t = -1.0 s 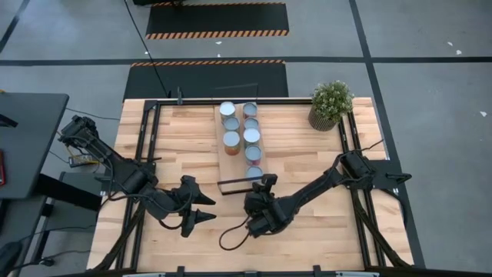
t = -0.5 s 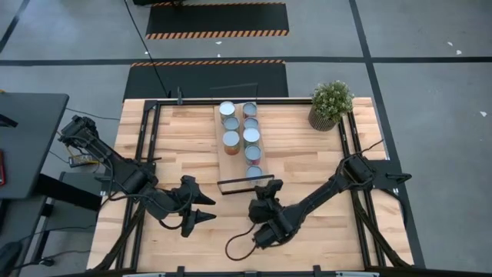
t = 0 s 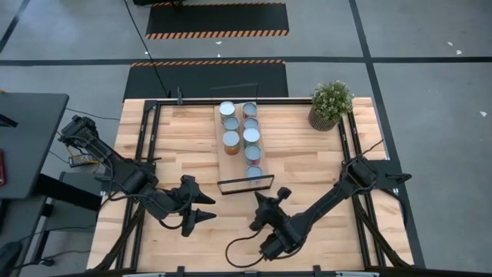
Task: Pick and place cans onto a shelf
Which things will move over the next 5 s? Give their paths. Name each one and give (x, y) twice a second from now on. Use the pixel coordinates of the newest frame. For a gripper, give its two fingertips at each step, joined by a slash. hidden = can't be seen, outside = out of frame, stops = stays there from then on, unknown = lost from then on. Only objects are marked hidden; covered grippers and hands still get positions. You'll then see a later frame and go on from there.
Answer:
robot's left gripper: (215, 203)/(216, 216) (215, 203)/(216, 216) (213, 206)/(214, 218) (212, 205)/(213, 218) (212, 203)/(213, 216) (212, 204)/(213, 216) (202, 180)/(204, 188) (186, 153)/(186, 153) (176, 138)/(176, 138) (168, 134)/(168, 134) (183, 151)/(183, 151)
robot's right gripper: (256, 192)/(256, 192) (227, 213)/(227, 213) (231, 231)/(231, 231) (233, 214)/(233, 214) (234, 204)/(234, 204) (241, 226)/(241, 226) (267, 212)/(267, 212) (283, 176)/(283, 176) (293, 154)/(293, 154) (302, 154)/(302, 154) (304, 150)/(304, 150)

